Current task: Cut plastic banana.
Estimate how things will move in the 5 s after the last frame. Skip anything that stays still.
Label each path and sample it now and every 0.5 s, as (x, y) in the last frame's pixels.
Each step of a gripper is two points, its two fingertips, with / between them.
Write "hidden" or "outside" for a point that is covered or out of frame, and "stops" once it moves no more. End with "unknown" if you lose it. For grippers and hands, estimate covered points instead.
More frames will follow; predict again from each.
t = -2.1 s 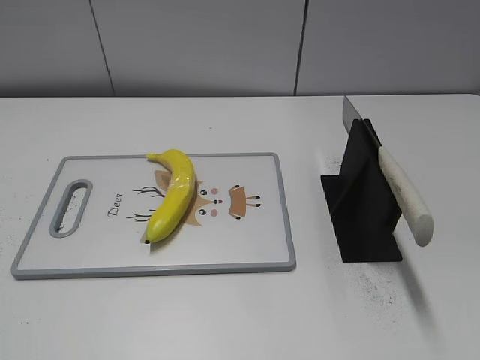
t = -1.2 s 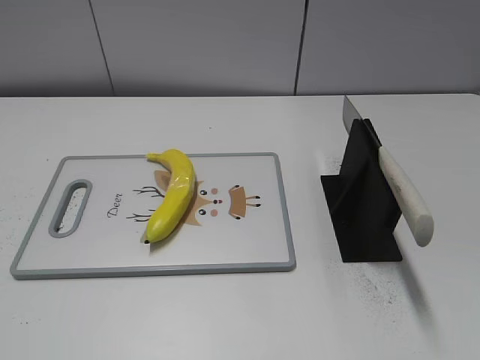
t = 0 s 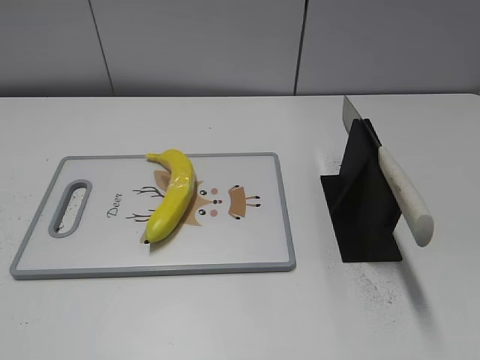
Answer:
white-handled knife: (389, 169) (389, 169) (389, 169) (389, 169) (389, 169) (393, 147) (398, 109) (404, 71) (372, 36) (308, 24) (243, 71)
robot's right gripper: outside outside (469, 133)/outside (386, 197)/(444, 193) (376, 219)/(421, 215) (387, 218)/(403, 218) (393, 184)/(410, 184) (409, 85)/(426, 85) (410, 29)/(427, 29) (332, 20)/(342, 14) (289, 64)/(291, 53)

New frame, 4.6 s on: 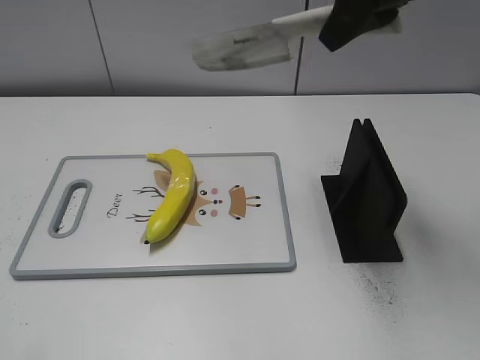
white-handled knife: (293, 36) (231, 80) (205, 92) (195, 92) (198, 84) (214, 119) (227, 170) (228, 146) (228, 99) (230, 93) (244, 91)
robot's left gripper: outside outside (73, 99)/(75, 135) (97, 113)/(97, 140) (98, 118)/(98, 119) (122, 149)/(122, 150) (144, 186)/(144, 188) (140, 167)/(140, 169) (125, 125)/(125, 125) (118, 112)/(118, 119) (109, 60)/(124, 102)
robot's right gripper: (319, 35)/(328, 27) (279, 70)/(280, 59) (246, 91)/(247, 81) (244, 83)/(244, 73) (248, 72)/(249, 61) (265, 129)/(265, 121) (279, 193)/(279, 186) (283, 154)/(283, 146) (291, 96)/(291, 86) (288, 92)/(288, 82) (291, 92)/(291, 82)

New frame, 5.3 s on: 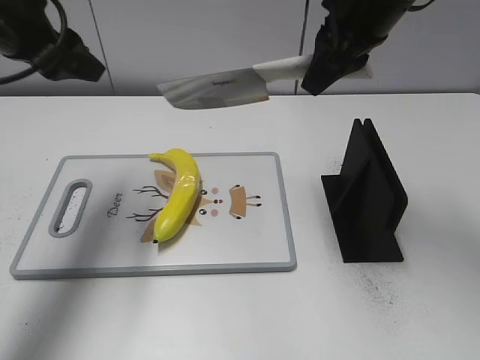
white-handled knife: (263, 81) (308, 42) (353, 3) (392, 41) (404, 94) (405, 111) (408, 105) (407, 130) (402, 142) (395, 162) (390, 172)
robot's left gripper: (61, 52)/(93, 80) outside outside outside outside stops
robot's right gripper: (303, 82)/(309, 75) (328, 31)/(339, 27) (369, 7)/(383, 6) (411, 39)/(426, 38) (416, 126)/(432, 125) (411, 136)/(427, 136) (417, 120)/(432, 121) (415, 150)/(430, 151) (407, 166)/(423, 167) (391, 174)/(432, 177) (427, 163)/outside

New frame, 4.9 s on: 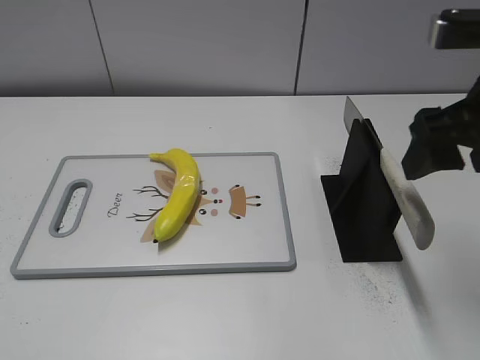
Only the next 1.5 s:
robot's right gripper: (407, 169)/(470, 169) outside outside outside

